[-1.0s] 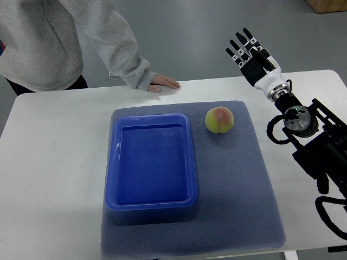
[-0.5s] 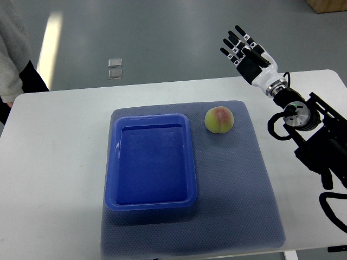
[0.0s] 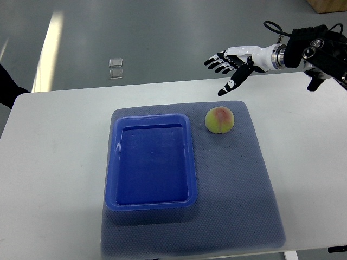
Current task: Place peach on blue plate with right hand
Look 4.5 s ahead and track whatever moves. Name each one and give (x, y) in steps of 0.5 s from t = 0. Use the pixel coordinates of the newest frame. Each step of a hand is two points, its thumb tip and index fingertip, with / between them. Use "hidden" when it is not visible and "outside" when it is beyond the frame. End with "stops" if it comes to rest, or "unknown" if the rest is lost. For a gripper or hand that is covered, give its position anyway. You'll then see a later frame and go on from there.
yellow-red peach: (219, 120) (219, 120) (219, 120) (218, 106) (215, 73) (198, 61) (142, 113) (140, 152) (147, 155) (147, 155)
right hand (black and white robot hand): (220, 94)/(205, 63) (226, 114)/(206, 88) (224, 128)/(207, 102) (220, 119)/(205, 95) (216, 85)/(202, 63) (200, 74)/(181, 49) (144, 125)/(127, 102) (141, 164)/(127, 141) (154, 166)/(131, 137) (157, 74)/(149, 36)

